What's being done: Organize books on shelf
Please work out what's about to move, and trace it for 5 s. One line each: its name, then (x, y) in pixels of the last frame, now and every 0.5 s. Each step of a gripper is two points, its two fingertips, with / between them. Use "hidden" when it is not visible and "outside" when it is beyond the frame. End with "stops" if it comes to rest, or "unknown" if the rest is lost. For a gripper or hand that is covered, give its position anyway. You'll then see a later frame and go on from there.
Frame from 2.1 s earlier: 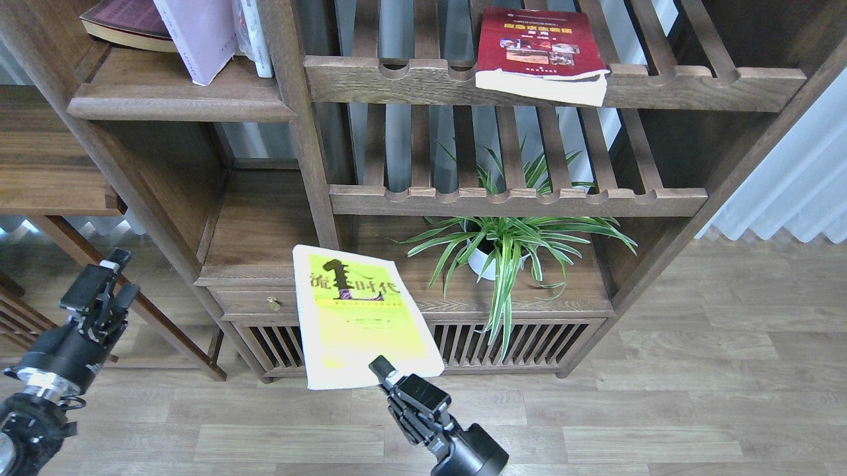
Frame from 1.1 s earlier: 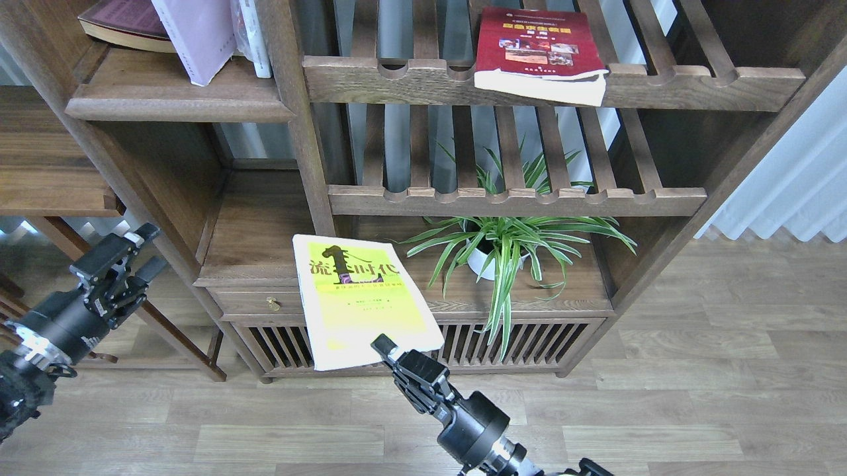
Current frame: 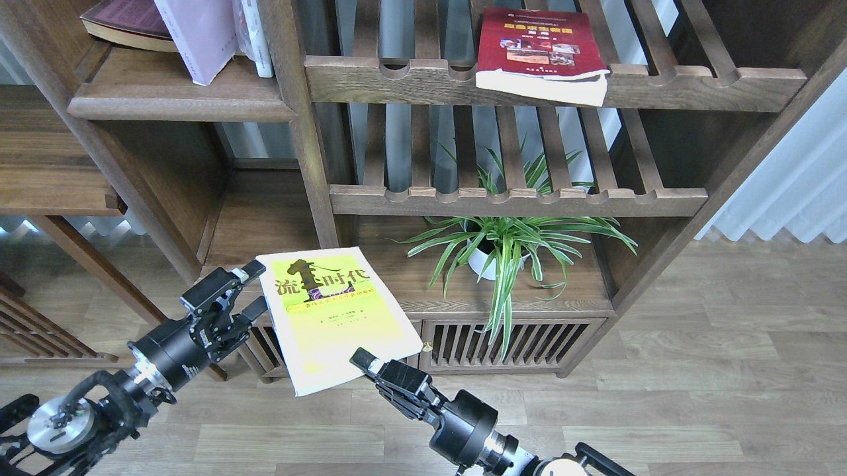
yellow-green book: (336, 317) (325, 321) (328, 323) (335, 319) (330, 311) (321, 317) (312, 325) (296, 330) (194, 321) (116, 272) (52, 205)
robot's left gripper: (257, 270)/(297, 304) (275, 269)/(310, 308) (307, 286)/(329, 313) (335, 306)/(337, 309) (323, 307)/(324, 308) (320, 311)/(321, 313) (309, 323)/(310, 324) (297, 327)/(298, 328) (191, 317)/(192, 319) (137, 277)/(138, 279) (29, 193)/(30, 194)
robot's right gripper: (358, 345)/(355, 350) (346, 349)/(343, 354) (345, 351)/(342, 356) (345, 352)/(341, 357) (367, 334)/(357, 347) (381, 326)/(372, 338) (385, 331)/(381, 337) (428, 300)/(388, 343) (443, 297)/(401, 337) (443, 306)/(401, 346) (443, 307)/(401, 347)

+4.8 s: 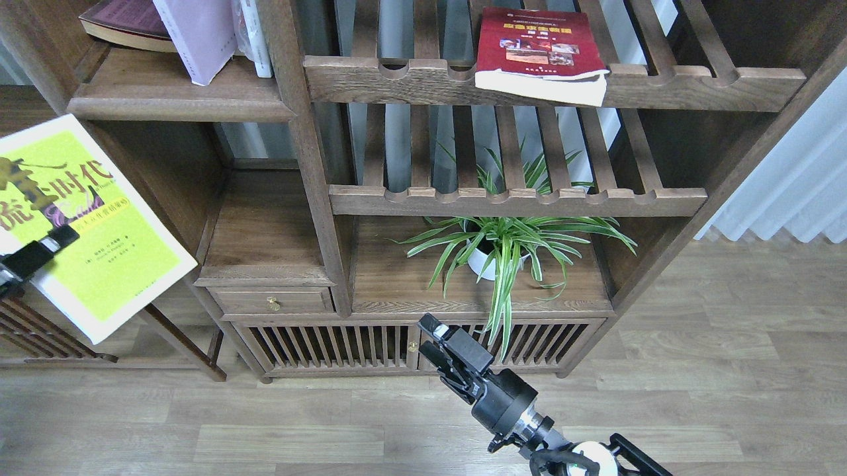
yellow-green book: (79, 227) (10, 164) (32, 103) (54, 42) (78, 3) (131, 4) hidden hidden (184, 19) (174, 21) (186, 29)
lavender book: (201, 26) (201, 26) (201, 26) (201, 26) (201, 26) (202, 27) (209, 28) (216, 28) (223, 29) (217, 29) (215, 29)
robot's left gripper: (66, 218)/(67, 219) outside outside outside outside outside outside outside outside outside outside
robot's right gripper: (443, 307)/(401, 347) (443, 308)/(402, 347) (444, 308)/(402, 348) (444, 308)/(402, 348) (444, 307)/(402, 347) (444, 306)/(402, 346) (444, 307)/(402, 347) (446, 306)/(403, 346) (453, 301)/(409, 338) (454, 299)/(410, 335) (468, 275)/(422, 308)

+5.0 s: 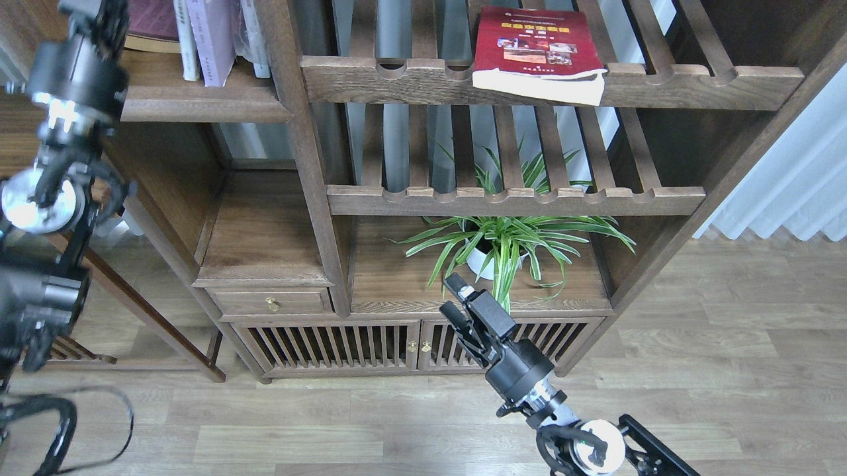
red book: (540, 54) (540, 54) (540, 54) (540, 54) (540, 54) (540, 54) (540, 54) (539, 53) (535, 43) (531, 35) (493, 129)
robot's left gripper: outside (40, 1)/(131, 33) (105, 158)/(172, 185) (104, 165)/(169, 191) (104, 163)/(169, 189) (105, 161)/(171, 187) (105, 159)/(171, 185) (106, 158)/(172, 184) (101, 156)/(167, 182) (98, 165)/(164, 188) (103, 184)/(168, 202)
robot's right gripper: (469, 273)/(422, 307) (473, 233)/(422, 266) (504, 144)/(441, 176) (509, 91)/(445, 118) (539, 73)/(474, 94) (569, 59)/(503, 75) (569, 58)/(505, 73) (566, 46)/(527, 54) (541, 52)/(537, 53) (538, 49)/(534, 50) (537, 166)/(533, 167)

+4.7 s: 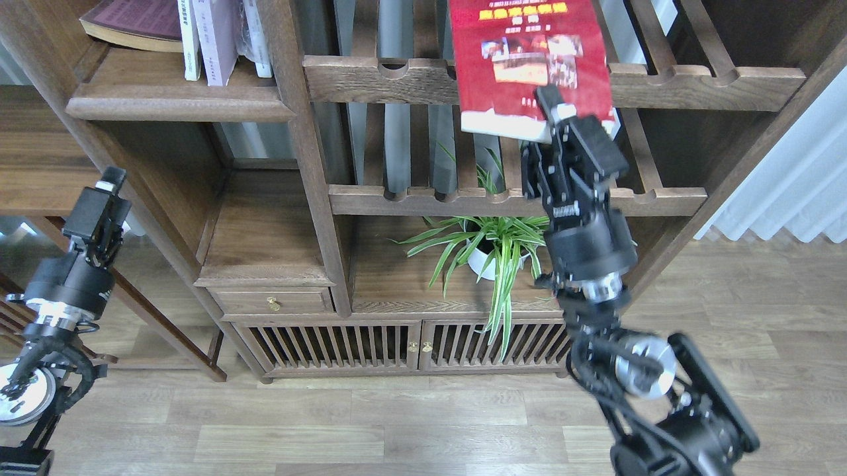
red book: (531, 61) (469, 173) (406, 284) (383, 313) (374, 324) (379, 336) (381, 347) (364, 348) (293, 332) (185, 281) (91, 198)
robot's left gripper: (101, 170)/(166, 193) (137, 216)/(199, 235) (233, 268)/(281, 292) (289, 260)/(333, 295) (324, 287)/(361, 322) (366, 315)/(392, 344) (384, 333)/(387, 337) (334, 335)/(336, 337) (280, 325)/(281, 326) (165, 273)/(166, 274) (64, 170)/(65, 170)
robot's right gripper: (539, 80)/(534, 82) (519, 231)/(515, 232) (418, 306)/(413, 309) (385, 331)/(380, 335) (379, 337)/(374, 341) (374, 345)/(368, 349) (376, 344)/(370, 349) (430, 312)/(399, 336) (482, 303)/(439, 333) stops

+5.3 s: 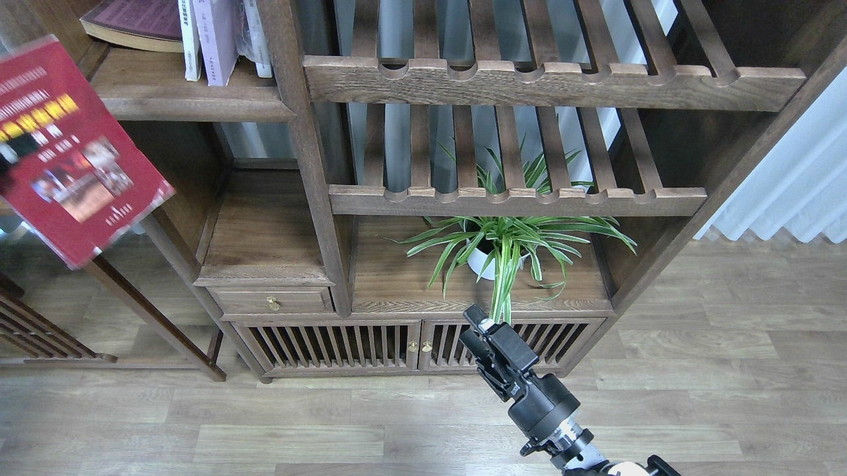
yellow-green book: (189, 29) (189, 29) (189, 29) (190, 29) (203, 29) (209, 30) (216, 32) (212, 32) stops
red book: (61, 152) (11, 18) (90, 3) (155, 0) (180, 0) (187, 0) (193, 1) (189, 11) (184, 20) (181, 31) (179, 37)
lavender book: (216, 29) (216, 29) (216, 29) (217, 29) (225, 29) (230, 29) (234, 29) (231, 29) stops
robot's right gripper: (488, 300)/(445, 332) (487, 298)/(443, 330) (486, 299)/(442, 330) (489, 299)/(444, 330) (486, 302)/(442, 333) (480, 301)/(436, 331) (480, 301)/(435, 332) (475, 300)/(430, 330) (475, 299)/(430, 329) (471, 294)/(425, 324) (471, 293)/(425, 324)

